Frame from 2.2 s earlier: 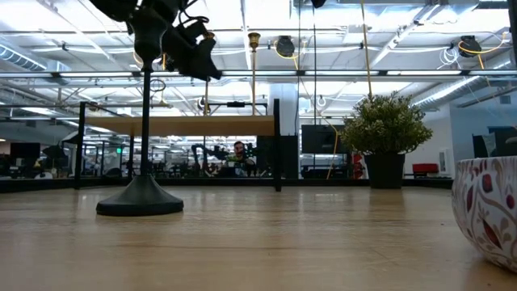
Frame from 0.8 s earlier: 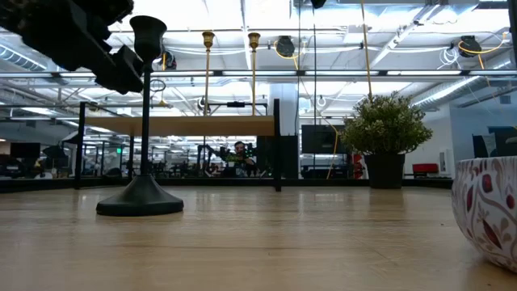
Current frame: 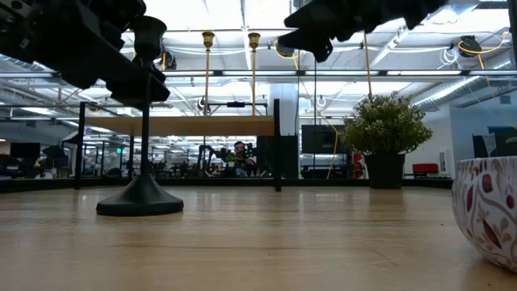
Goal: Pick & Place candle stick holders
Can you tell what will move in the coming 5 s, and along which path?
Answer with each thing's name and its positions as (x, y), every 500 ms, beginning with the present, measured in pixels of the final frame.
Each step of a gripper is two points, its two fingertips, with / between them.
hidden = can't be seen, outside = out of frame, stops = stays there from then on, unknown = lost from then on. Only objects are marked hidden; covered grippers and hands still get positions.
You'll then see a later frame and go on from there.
black candlestick holder: (144, 118) (149, 101) (165, 45) (153, 22) (158, 58) (156, 72) (153, 83) (151, 91) stops
robot's left gripper: (165, 94)/(134, 74) (164, 75)/(161, 72) (171, 12)/(170, 11) outside (161, 45)/(161, 45) (157, 78)/(157, 78) (157, 85)/(159, 85) (156, 87)/(159, 86) (151, 85)/(162, 84) (142, 72)/(153, 69) (121, 78)/(120, 65)
robot's right gripper: (285, 23)/(281, 39) (293, 36)/(288, 52) (308, 32)/(299, 50) (308, 27)/(298, 46) (304, 28)/(296, 46) stops

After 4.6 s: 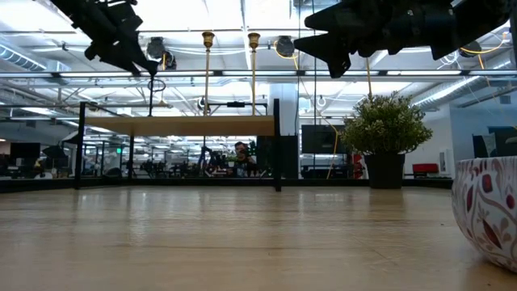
round pink candle holder: hidden hidden hidden hidden hidden hidden hidden (130, 55) (135, 77) (139, 95) (138, 103)
robot's left gripper: (139, 73)/(149, 69) (116, 75)/(109, 56) (67, 77)/(24, 47) outside outside outside outside (136, 60)/(136, 60) (148, 79)/(148, 79) (134, 98)/(134, 98) (130, 108)/(130, 108)

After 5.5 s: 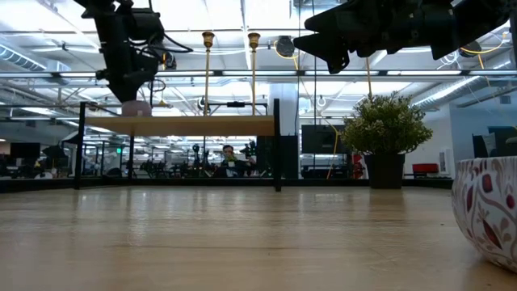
red and white floral candle holder: (512, 213) (512, 213) (512, 213) (512, 213) (512, 213) (512, 213) (512, 213) (513, 199) (515, 182) (507, 172) (371, 121)
robot's left gripper: (132, 114)/(132, 114) (135, 114)/(136, 115) (133, 114)/(137, 115) (133, 110)/(139, 112) (134, 96)/(139, 97) (146, 55)/(144, 45) (158, 14)/outside (169, 42)/(158, 31) (172, 50)/(166, 40) (168, 51)/(164, 40) (122, 33)/(118, 22)
robot's right gripper: (303, 25)/(295, 40) (303, 25)/(295, 40) (303, 25)/(295, 40) (303, 25)/(295, 40) (303, 25)/(295, 40) outside/(303, 1) (358, 17)/(333, 45) (458, 90)/(400, 122) (472, 163)/(424, 178) (444, 181)/(441, 181) (331, 119)/(330, 119)

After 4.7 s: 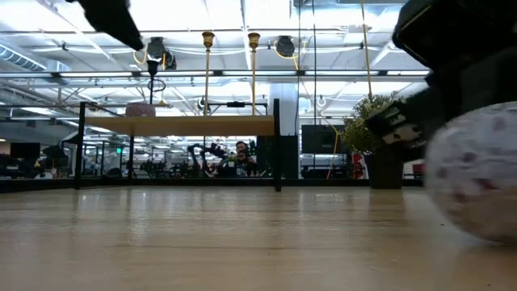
red and white floral candle holder: (498, 172) (308, 92) (203, 30) (191, 63) (191, 94) (192, 97) (195, 103) (194, 107) stops
robot's left gripper: (144, 49)/(139, 39) (117, 28)/(113, 17) (112, 34)/(110, 28) stops
robot's right gripper: (411, 164)/(410, 165) (263, 87)/(263, 87) (215, 27)/(215, 27) (210, 63)/(210, 63) (208, 82)/(208, 82) (209, 88)/(209, 88) (212, 93)/(212, 93) (211, 93)/(212, 92) (206, 85)/(211, 83) (214, 38)/(216, 38) (293, 5)/(287, 15)

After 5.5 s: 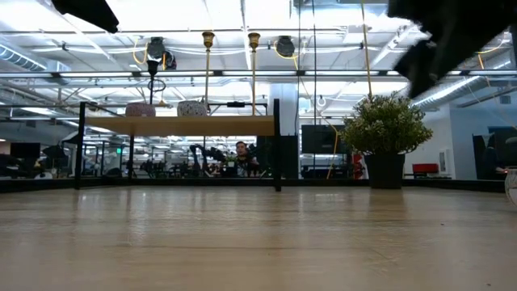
round beige patterned candle holder: (515, 188) (515, 188) (485, 159) (411, 84) (290, 38) (242, 64) (244, 100) (250, 109) (255, 111) stops
robot's left gripper: (117, 32)/(117, 25) (121, 28)/(122, 21) (120, 28)/(122, 21) (121, 28)/(122, 22) (121, 28)/(122, 22) (121, 28)/(122, 22) (121, 28)/(121, 22) (120, 29)/(121, 22) (120, 29)/(121, 22) (121, 28)/(122, 22) (119, 15)/(119, 15)
robot's right gripper: (418, 69)/(402, 85) (508, 130)/(476, 143) (509, 164)/(495, 167) (397, 94)/(397, 94) (279, 37)/(279, 37) (246, 57)/(246, 57) (255, 94)/(255, 94) (257, 97)/(259, 96) (251, 86)/(256, 84) (253, 21)/(257, 22) outside

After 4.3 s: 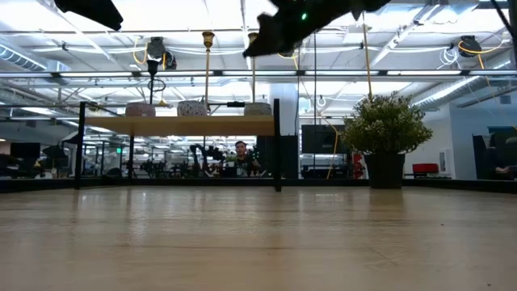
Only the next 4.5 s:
robot's left gripper: (120, 29)/(121, 22) (122, 24)/(122, 21) (110, 10)/(110, 10) (127, 5)/(126, 4) (130, 35)/(130, 35) (126, 61)/(126, 61) (127, 73)/(127, 73) stops
robot's right gripper: (249, 51)/(254, 50) outside outside (385, 14)/(385, 14) (398, 35)/(398, 35) (399, 38)/(399, 38) (399, 48)/(399, 48) (401, 66)/(401, 66) (409, 74)/(408, 74) (409, 73)/(408, 74)

